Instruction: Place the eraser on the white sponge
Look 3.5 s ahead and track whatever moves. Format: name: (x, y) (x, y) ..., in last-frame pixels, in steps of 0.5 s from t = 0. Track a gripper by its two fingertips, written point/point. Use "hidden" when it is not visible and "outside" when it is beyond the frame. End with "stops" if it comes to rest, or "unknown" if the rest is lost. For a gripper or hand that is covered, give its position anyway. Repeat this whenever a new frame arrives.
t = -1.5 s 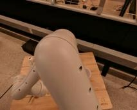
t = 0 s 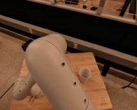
robot's right gripper: (55, 93)/(56, 92) (56, 91)/(56, 90) (55, 89)/(56, 89) (54, 90)/(54, 89) (52, 92)/(55, 88) (49, 96)/(58, 85) (48, 97)/(58, 84) (48, 97)/(58, 85)

